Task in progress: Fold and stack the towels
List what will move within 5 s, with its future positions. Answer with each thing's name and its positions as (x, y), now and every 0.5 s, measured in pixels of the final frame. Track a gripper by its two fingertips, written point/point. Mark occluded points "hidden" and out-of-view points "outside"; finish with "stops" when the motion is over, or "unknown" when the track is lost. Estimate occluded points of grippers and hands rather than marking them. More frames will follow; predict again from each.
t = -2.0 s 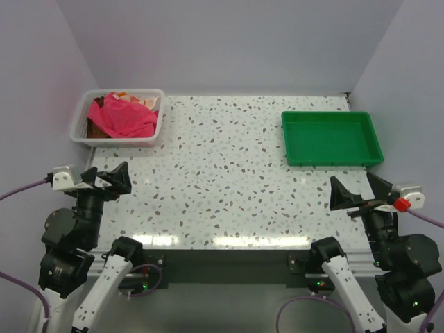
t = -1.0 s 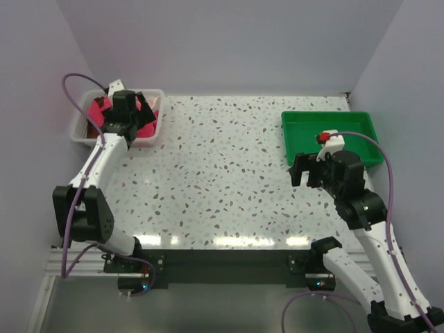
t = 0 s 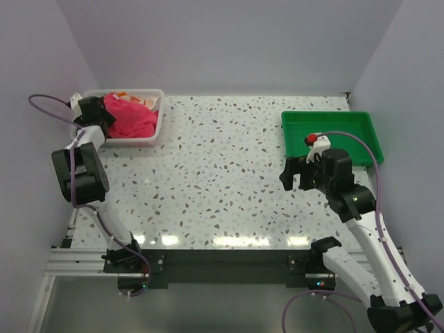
pink towel: (125, 119) (133, 110) (142, 100) (157, 92) (197, 104) (205, 187) (201, 194) (201, 193) (201, 194) (207, 198) (214, 203)
robot's left gripper: (97, 130)/(108, 120) (103, 128)/(105, 127) (96, 96)/(97, 96) (172, 54)/(172, 54) (177, 51)/(177, 51) (193, 146)/(193, 146) (158, 145)/(181, 142) (173, 195)/(192, 193) (184, 207)/(192, 207) (187, 213)/(187, 213) (182, 210)/(197, 209)
robot's right gripper: (280, 176)/(304, 171) (280, 176)/(303, 171) (280, 175)/(304, 170) (286, 159)/(312, 153) (293, 153)/(320, 147) (278, 159)/(302, 154) (244, 179)/(261, 173) (226, 205)/(240, 197) (230, 207)/(232, 206) (259, 209)/(259, 209) (262, 204)/(274, 201)

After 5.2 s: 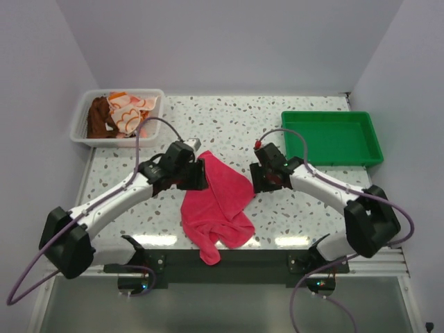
pink towel: (216, 205) (217, 205) (218, 208) (217, 215) stops
robot's left gripper: (196, 186)/(208, 187) (202, 197)/(208, 198) (198, 210)/(202, 211) (188, 228)/(194, 228) (199, 187)/(211, 189) (200, 184)/(209, 185) (199, 198)/(199, 198) (192, 220)/(193, 220) (192, 199)/(206, 198) (203, 188)/(212, 187) (214, 166)/(214, 166)
robot's right gripper: (254, 191)/(265, 189) (247, 186)/(252, 184) (253, 153)/(253, 153) (246, 189)/(256, 182) (259, 173)/(268, 173) (252, 176)/(258, 176) (254, 180)/(256, 180) (267, 176)/(272, 176) (256, 174)/(269, 171) (250, 186)/(268, 184) (249, 186)/(267, 183)

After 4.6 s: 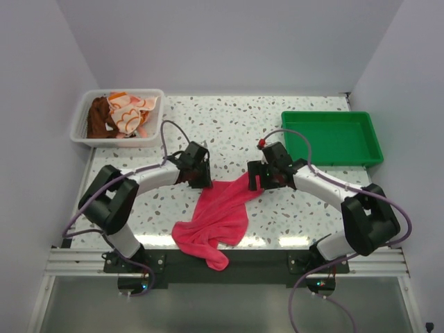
pink towel: (218, 216) (216, 217) (215, 217) (215, 217) (215, 217) (215, 217) (215, 216) (217, 214) (220, 201) (224, 170) (224, 140)
robot's left gripper: (206, 186)/(212, 186) (215, 172)/(217, 172) (194, 200)/(209, 200) (211, 196)/(225, 201) (218, 197)/(226, 200) (220, 198)/(223, 200) (220, 194)/(220, 194) (212, 184)/(212, 184) (206, 172)/(206, 173) (185, 106)/(185, 106) (178, 81)/(178, 81)
robot's right gripper: (249, 188)/(268, 185) (250, 184)/(268, 181) (255, 182)/(272, 180) (261, 179)/(276, 177) (265, 178)/(277, 176) (262, 173)/(273, 172) (262, 173)/(268, 172) (262, 176)/(268, 175) (267, 171)/(267, 171) (268, 98)/(268, 98) (271, 81)/(271, 81)

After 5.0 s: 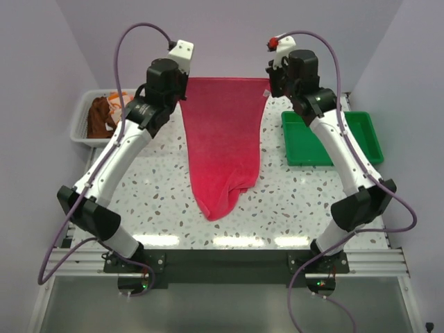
pink towel: (223, 139) (228, 125) (232, 137) (230, 140) (229, 143) (229, 151) (230, 159) (230, 160) (230, 162) stops
robot's left gripper: (177, 79)/(178, 79) (157, 84)/(157, 84) (154, 66)/(154, 66) (183, 57)/(183, 57) (184, 77)/(184, 77) (187, 112)/(187, 112) (190, 144)/(190, 144) (189, 146)/(189, 146) (191, 176)/(191, 176) (192, 180)/(193, 180) (193, 175)/(193, 175)
robot's right gripper: (272, 79)/(272, 79) (301, 79)/(301, 79) (314, 73)/(314, 73) (275, 50)/(275, 50) (261, 74)/(261, 74) (264, 113)/(264, 113) (268, 138)/(268, 138) (270, 143)/(270, 143) (269, 173)/(269, 173) (268, 174)/(268, 174) (270, 167)/(270, 167)

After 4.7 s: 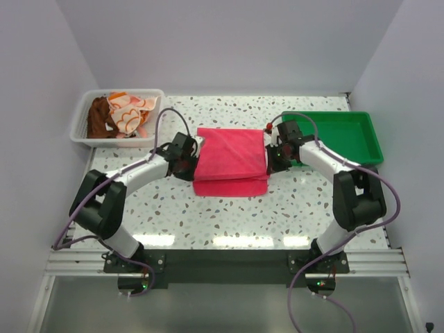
robot's left gripper: (192, 178)/(192, 178) (193, 173)/(193, 173) (196, 186)/(196, 186) (195, 184)/(195, 184) (193, 181)/(193, 181) (195, 192)/(195, 192) (187, 198)/(197, 201) (189, 190)/(202, 191) (184, 194)/(196, 191) (187, 197)/(196, 195) (189, 198)/(195, 196)
robot's right gripper: (268, 172)/(268, 172) (271, 167)/(271, 167) (270, 183)/(270, 183) (271, 178)/(271, 178) (273, 177)/(273, 177) (272, 189)/(272, 189) (266, 195)/(271, 194) (260, 191)/(268, 189) (259, 186)/(272, 187) (258, 189)/(271, 191) (257, 189)/(270, 190)

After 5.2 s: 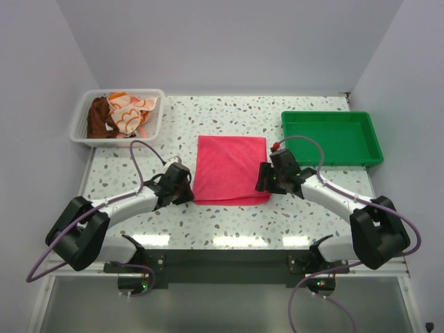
pink towel: (232, 171) (231, 171) (231, 171) (231, 171) (231, 172) (231, 173) (230, 173) (231, 176) (232, 180) (232, 180) (234, 183)
robot's left gripper: (189, 198)/(194, 197) (189, 199)/(194, 199) (189, 199)/(193, 199) (191, 199)/(193, 199) (192, 199)/(193, 199) (192, 200)/(192, 200) (191, 199)/(191, 199) (192, 194)/(193, 194) (189, 207)/(189, 207) (191, 210)/(191, 210) (192, 203)/(192, 203)
robot's right gripper: (256, 188)/(269, 189) (259, 195)/(271, 196) (266, 199)/(272, 199) (265, 197)/(271, 198) (270, 197)/(270, 197) (270, 191)/(270, 191) (269, 186)/(269, 186) (269, 184)/(269, 184) (272, 202)/(272, 202) (271, 204)/(271, 204) (276, 195)/(276, 195)

